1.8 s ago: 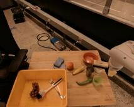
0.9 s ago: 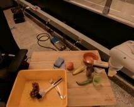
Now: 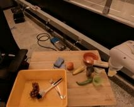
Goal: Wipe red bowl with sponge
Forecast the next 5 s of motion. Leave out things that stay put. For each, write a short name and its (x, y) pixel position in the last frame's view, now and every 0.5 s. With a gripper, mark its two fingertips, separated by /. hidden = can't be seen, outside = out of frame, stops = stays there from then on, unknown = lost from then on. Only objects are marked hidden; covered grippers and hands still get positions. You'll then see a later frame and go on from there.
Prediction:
robot's right gripper: (110, 76)/(111, 63) (110, 74)/(111, 61) (101, 65)/(99, 53) (88, 67)/(82, 55) (87, 68)/(80, 56) (82, 63)/(74, 53) (69, 60)/(61, 51) (63, 63)/(56, 55) (64, 63)/(56, 55) (60, 64)/(53, 56) (60, 64)/(52, 58)

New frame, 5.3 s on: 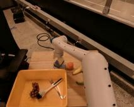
blue sponge: (59, 62) (59, 63) (59, 63) (60, 58) (65, 52) (72, 50) (73, 50) (80, 50) (87, 50) (92, 52) (93, 54)
light blue cloth: (59, 65) (59, 65) (56, 65) stops
robot's right gripper: (61, 65)/(54, 59) (61, 67)/(55, 61) (58, 65)/(57, 63) (58, 60)/(57, 60) (64, 54)/(63, 53) (70, 52)/(70, 51) (70, 52)/(70, 51) (77, 51)/(77, 50) (89, 52)/(89, 52) (92, 53)/(92, 52) (90, 54)/(90, 54)

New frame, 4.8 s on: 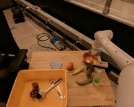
blue sponge: (94, 52) (91, 55) (89, 56) (89, 56) (90, 55) (90, 54) (92, 54) (93, 52) (90, 53) (90, 56) (92, 54)
robot's right gripper: (92, 53)/(92, 53) (88, 55)/(88, 55) (86, 57)/(86, 56) (88, 58)/(88, 57) (90, 55)/(90, 54) (87, 55)/(87, 54) (89, 55)/(89, 55) (90, 53)/(90, 52) (86, 54)/(85, 53) (87, 57)/(87, 56) (90, 55)/(90, 54)

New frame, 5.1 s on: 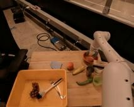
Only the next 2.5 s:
blue sponge: (92, 54) (89, 53) (86, 56) (91, 57) (90, 55) (88, 53)
robot's right gripper: (90, 54)/(90, 54) (86, 54)/(86, 54) (83, 57)/(83, 56) (89, 58)/(89, 57) (88, 55)/(88, 54) (85, 54)/(85, 54)

